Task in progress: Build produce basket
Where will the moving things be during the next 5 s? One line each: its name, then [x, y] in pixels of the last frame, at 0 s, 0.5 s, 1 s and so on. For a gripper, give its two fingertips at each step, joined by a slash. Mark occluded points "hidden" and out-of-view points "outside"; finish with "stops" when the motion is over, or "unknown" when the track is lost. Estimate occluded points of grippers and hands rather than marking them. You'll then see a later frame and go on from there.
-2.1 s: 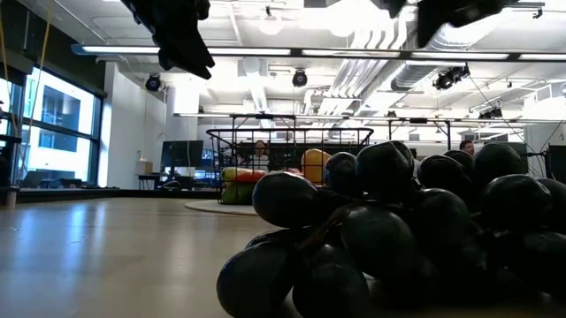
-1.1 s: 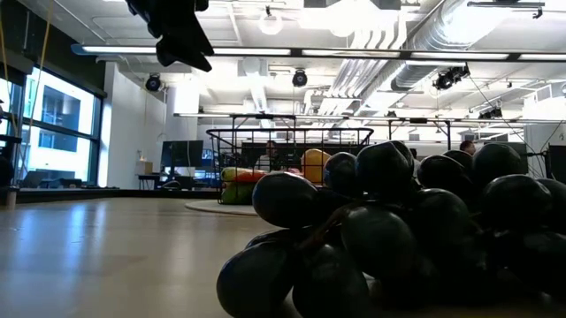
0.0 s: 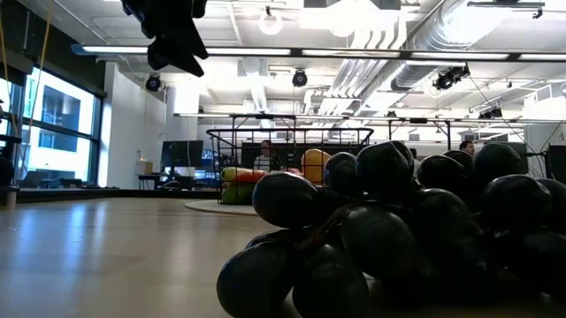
yellow lemon: hidden hidden hidden [486, 51] [427, 61] [377, 79] [359, 97] [341, 115] [335, 133] [335, 143] hidden
robot's left gripper: [203, 74]/[206, 59] [203, 74]/[206, 59] [203, 76]/[207, 63] [201, 80]/[209, 71] [201, 79]/[209, 72] [204, 78]/[209, 72] [203, 82]/[211, 76] [210, 80]/[220, 72] stops
robot's right gripper: outside outside outside outside [397, 63]/[412, 68] [360, 80]/[371, 83] [349, 95]/[358, 97] [336, 114]/[343, 116] [330, 132]/[336, 135] [330, 140]/[339, 144] [328, 138]/[341, 143]

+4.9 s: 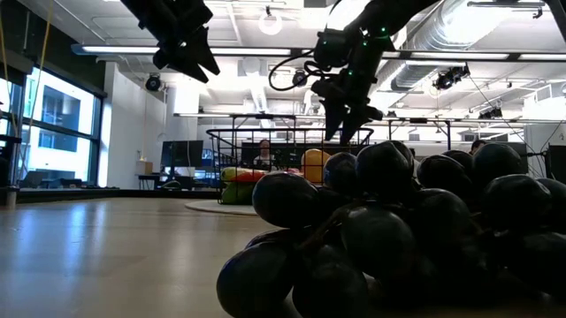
robot's left gripper: [208, 81]/[218, 74] [208, 82]/[220, 73] [216, 76]/[225, 59] [219, 58]/[222, 33] [223, 54]/[227, 24] [228, 47]/[232, 2] [193, 79]/[189, 49] [151, 77]/[138, 55] [147, 72]/[132, 47] [136, 80]/[119, 59] [136, 80]/[119, 59]
robot's right gripper: [328, 140]/[342, 144] [317, 114]/[331, 120] [324, 95]/[340, 100] [325, 86]/[343, 91] [320, 78]/[341, 84] [319, 74]/[340, 81] [320, 50]/[343, 62] outside/[376, 17] outside/[395, 9] [425, 57]/[382, 94] [488, 198]/[417, 202]

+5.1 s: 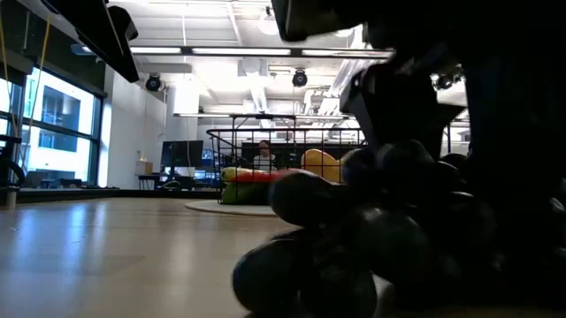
bunch of dark grapes: [414, 237] [467, 218] [358, 163] [278, 79] [266, 79] [269, 103] [270, 136] [270, 153] [270, 158] stops
robot's left gripper: [136, 80]/[119, 59] [138, 82]/[122, 63] [150, 70]/[148, 53] [158, 65]/[164, 51] [164, 69]/[168, 61] [175, 68]/[184, 60] [179, 70]/[193, 62] [178, 72]/[193, 64] [176, 62]/[189, 46] [157, 58]/[164, 36] [142, 61]/[141, 35]
robot's right gripper: [495, 229]/[422, 222] [481, 257]/[477, 256] [371, 165]/[370, 165] [289, 92]/[289, 92] [272, 85]/[272, 85] [273, 99]/[273, 99] [272, 135]/[272, 135] [278, 145]/[278, 144] [276, 124]/[280, 124] [247, 86]/[254, 92] [228, 43]/[237, 55]

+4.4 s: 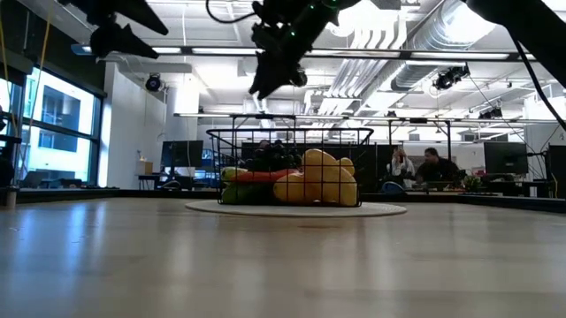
robot's left gripper: [161, 56]/[170, 35] [142, 60]/[143, 34] [152, 66]/[142, 35] [156, 94]/[146, 70] stops
robot's right gripper: [254, 94]/[261, 99] [229, 49]/[238, 59] [235, 32]/[244, 45] outside outside/[331, 8] [381, 28]/[386, 41] [425, 46]/[421, 61] [437, 81]/[432, 95] [440, 90]/[435, 103] stops

